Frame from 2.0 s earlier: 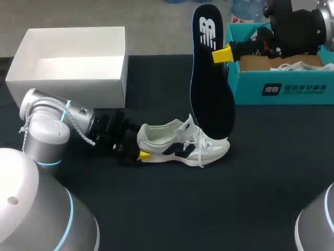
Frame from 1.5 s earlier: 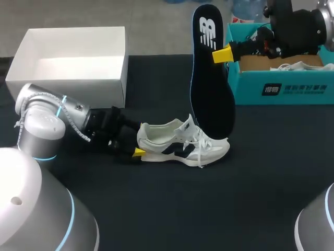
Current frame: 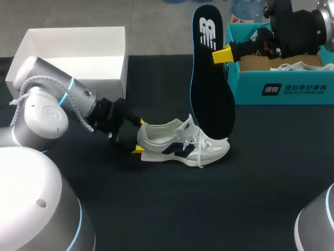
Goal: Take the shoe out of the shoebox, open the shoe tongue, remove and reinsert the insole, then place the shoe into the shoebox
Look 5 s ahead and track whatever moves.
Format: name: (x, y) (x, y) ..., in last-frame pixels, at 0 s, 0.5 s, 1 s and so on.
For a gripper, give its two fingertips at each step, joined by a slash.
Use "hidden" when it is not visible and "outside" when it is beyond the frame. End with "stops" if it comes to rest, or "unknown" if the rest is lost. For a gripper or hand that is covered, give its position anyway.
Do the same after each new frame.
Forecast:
robot's left gripper: (146, 130)/(143, 151) (147, 125)/(146, 147) (152, 123)/(150, 146) (153, 121)/(151, 144) (147, 119)/(146, 142) (147, 119)/(146, 141) (164, 110)/(163, 132) (176, 111)/(175, 131) (180, 122)/(180, 129) (180, 127)/(180, 128) (182, 125)/(181, 127)

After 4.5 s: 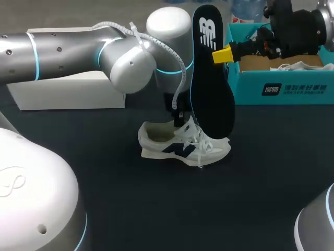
white sneaker: (184, 142) (185, 141) (186, 138) (184, 137) (182, 135) (183, 138) (185, 141) (186, 143) (187, 145) stops
robot's left gripper: (180, 127)/(180, 128) (182, 126)/(181, 127) (183, 122)/(182, 123) (185, 123)/(183, 123) (187, 121)/(185, 121) (189, 124)/(187, 125) (188, 129)/(187, 129) (191, 132)/(189, 132) (205, 130)/(187, 128) (215, 113)/(188, 116) (216, 103)/(190, 111)

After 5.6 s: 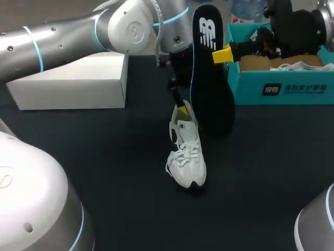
black and blue insole: (211, 74) (211, 74) (216, 72) (222, 69) (227, 67) (237, 67) (241, 67) (237, 65) (232, 65) (226, 65) (221, 62)
robot's left gripper: (215, 103)/(189, 113) (215, 103)/(189, 113) (219, 87)/(194, 101) (204, 77)/(185, 97) (203, 71)/(186, 93) (199, 54)/(192, 79) (200, 47)/(197, 72) (213, 49)/(211, 75) (222, 54)/(222, 75) (228, 66)/(228, 71) (225, 66)/(225, 68)
robot's right gripper: (213, 58)/(213, 58) (213, 58)/(213, 58) (218, 54)/(218, 54) (231, 48)/(231, 48) (234, 46)/(234, 46) (249, 40)/(249, 41) (247, 48)/(247, 48) (241, 46)/(241, 46) (233, 45)/(233, 46) (231, 47)/(231, 47) (232, 36)/(232, 48)

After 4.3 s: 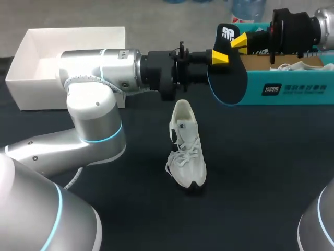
black and blue insole: (228, 66) (223, 63) (218, 60) (212, 60) (208, 62) (206, 62) (203, 63) (201, 58) (197, 56) (196, 56) (194, 58)
robot's left gripper: (228, 61)/(227, 74) (227, 68)/(227, 70) (217, 62)/(217, 64) (212, 62)/(212, 64) (209, 63)/(209, 65) (206, 63)/(206, 65) (203, 63)/(203, 65) (202, 57)/(201, 60) (197, 54)/(197, 57) (196, 51)/(196, 53) (194, 50)/(194, 51)
robot's right gripper: (231, 47)/(231, 47) (231, 42)/(231, 45) (236, 35)/(234, 60) (247, 42)/(244, 71) (248, 51)/(246, 78) (252, 48)/(250, 76) stops

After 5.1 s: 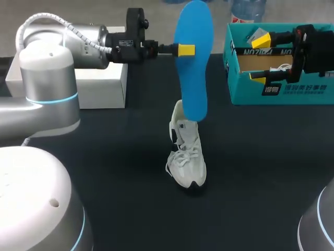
black and blue insole: (194, 59) (194, 65) (192, 72) (195, 77) (196, 78) (196, 78) (196, 78) (195, 75) (195, 72) (195, 74) (195, 76)
robot's left gripper: (194, 50)/(194, 51) (194, 51)/(194, 50) (192, 55)/(192, 54) (196, 61)/(196, 59) (196, 62)/(196, 60) (197, 63)/(197, 61) (196, 62)/(196, 60) stops
robot's right gripper: (252, 48)/(250, 75) (252, 48)/(250, 75) (252, 48)/(250, 75) (236, 42)/(244, 69) (221, 33)/(239, 59) (207, 27)/(232, 49) (192, 32)/(224, 49) (183, 35)/(219, 44) (182, 34)/(220, 38) (177, 38)/(214, 41) (178, 38)/(215, 42)

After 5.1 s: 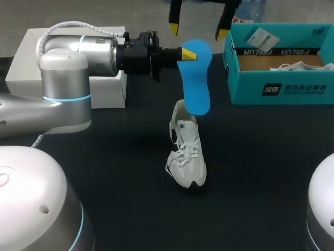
black and blue insole: (195, 76) (193, 76) (190, 75) (188, 75) (189, 74) (190, 74) (189, 68) (187, 61) (187, 54) (187, 54) (185, 57)
robot's left gripper: (196, 61)/(196, 59) (193, 61)/(193, 59) (190, 60)/(190, 58) (189, 59)/(189, 57) (190, 58)/(190, 55) (190, 58)/(190, 56) (190, 56)/(189, 55) (187, 52)/(187, 52) (188, 51)/(188, 51) (187, 53)/(187, 55) (186, 60)/(186, 62)
robot's right gripper: (177, 36)/(214, 40) (188, 33)/(221, 41) (200, 43)/(226, 54) (212, 51)/(226, 68) (225, 55)/(226, 75) (226, 56)/(223, 77) stops

